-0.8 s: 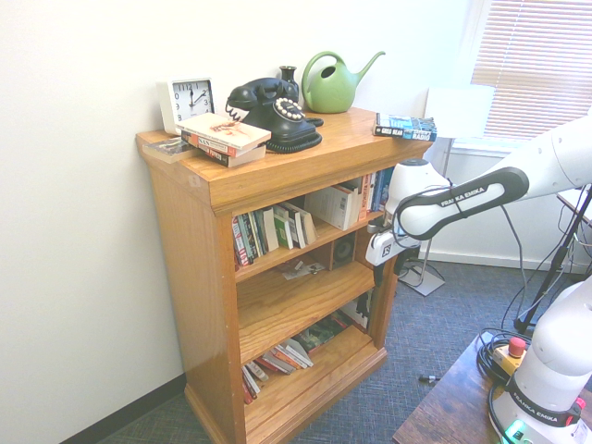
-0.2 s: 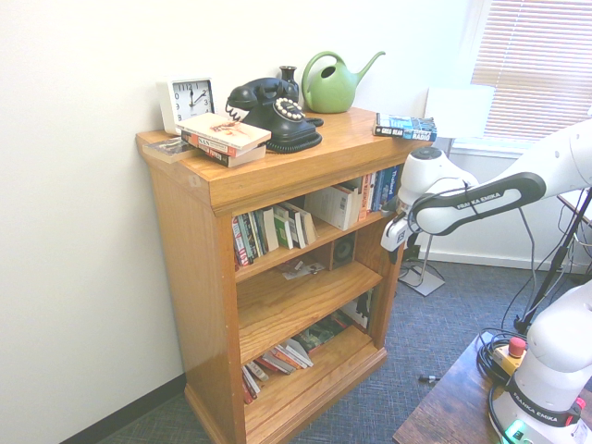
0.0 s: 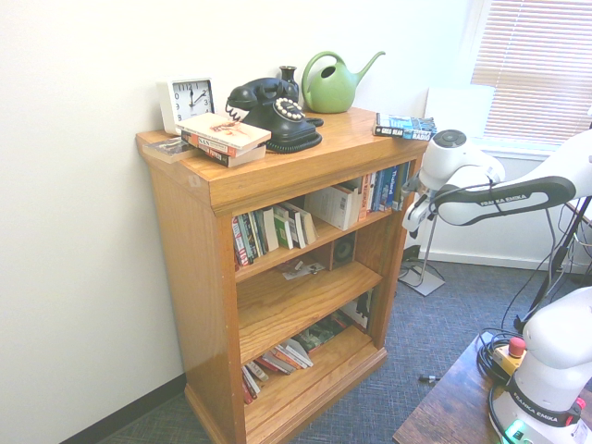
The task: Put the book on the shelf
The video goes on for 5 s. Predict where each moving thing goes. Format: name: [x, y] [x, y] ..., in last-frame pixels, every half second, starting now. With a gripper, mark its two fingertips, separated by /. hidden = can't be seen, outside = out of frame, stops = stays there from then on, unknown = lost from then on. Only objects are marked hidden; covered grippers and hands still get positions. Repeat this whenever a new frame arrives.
blue paperback book: [404, 127] [404, 127] [404, 127] [404, 127] [404, 127] [404, 127] [404, 127] [404, 126] [407, 123] [424, 124] [444, 164]
robot gripper: [413, 238]/[420, 216] [438, 188]/[438, 160] [435, 159]/[434, 129] [423, 156]/[425, 125] [412, 153]/[415, 122] [413, 150]/[417, 119] [418, 146]/[422, 115] [418, 139]/[420, 119] [420, 132]/[422, 122] [437, 135]/[442, 126] [461, 175]/[467, 168]

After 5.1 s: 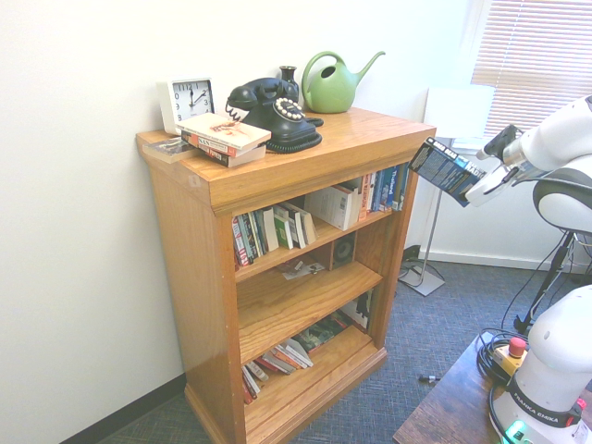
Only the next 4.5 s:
blue paperback book: [448, 172] [416, 186] [385, 200] [353, 215] [343, 218] [335, 217] [329, 217] [320, 213] [311, 211] [306, 211]
robot gripper: [465, 183]/[472, 177] [431, 197]/[438, 191] [397, 210]/[405, 205] [364, 224]/[371, 219] [352, 229]/[359, 225] [343, 228]/[350, 224] [336, 230]/[344, 225] [327, 224]/[335, 220] [318, 222]/[325, 218] [310, 223]/[326, 215]

